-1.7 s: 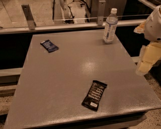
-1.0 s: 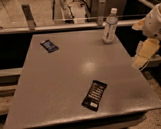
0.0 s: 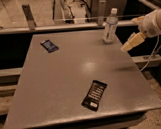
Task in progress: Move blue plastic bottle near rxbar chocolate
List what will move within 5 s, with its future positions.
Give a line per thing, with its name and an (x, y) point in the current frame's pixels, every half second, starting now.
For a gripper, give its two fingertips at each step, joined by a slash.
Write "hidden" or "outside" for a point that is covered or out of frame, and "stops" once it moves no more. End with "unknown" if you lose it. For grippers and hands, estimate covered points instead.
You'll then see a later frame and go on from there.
clear plastic water bottle: (110, 27) (110, 27) (110, 27) (110, 27) (110, 27) (110, 27) (111, 27) (112, 25) (113, 22) (112, 19) (111, 19)
robot gripper: (123, 50)/(132, 20) (121, 50)/(131, 20) (115, 47)/(128, 21) (108, 43)/(123, 23) (104, 39)/(117, 23) (101, 35)/(112, 24) (102, 31)/(109, 25) (105, 29)/(108, 24) (106, 25)/(109, 20) (105, 22)/(108, 17) (104, 22)/(107, 18)

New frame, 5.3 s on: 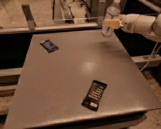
clear plastic water bottle: (111, 19) (104, 22) (93, 26) (90, 30) (88, 34) (90, 42) (94, 50) (97, 54) (99, 57) (100, 60) (101, 62)
robot gripper: (104, 22)/(107, 18) (96, 26)/(100, 21) (85, 31)/(89, 24) (83, 36)/(87, 28) (80, 40)/(85, 33) (83, 50)/(87, 40) (86, 59)/(90, 47) (89, 63)/(93, 51) (92, 66)/(95, 54) (93, 68)/(96, 56) (94, 70)/(98, 58)

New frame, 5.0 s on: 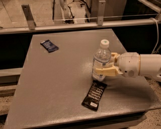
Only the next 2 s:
robot gripper: (94, 70)/(98, 58) (97, 78)/(101, 53) (99, 85)/(105, 48) (112, 78)/(117, 44) (132, 67)/(130, 33)

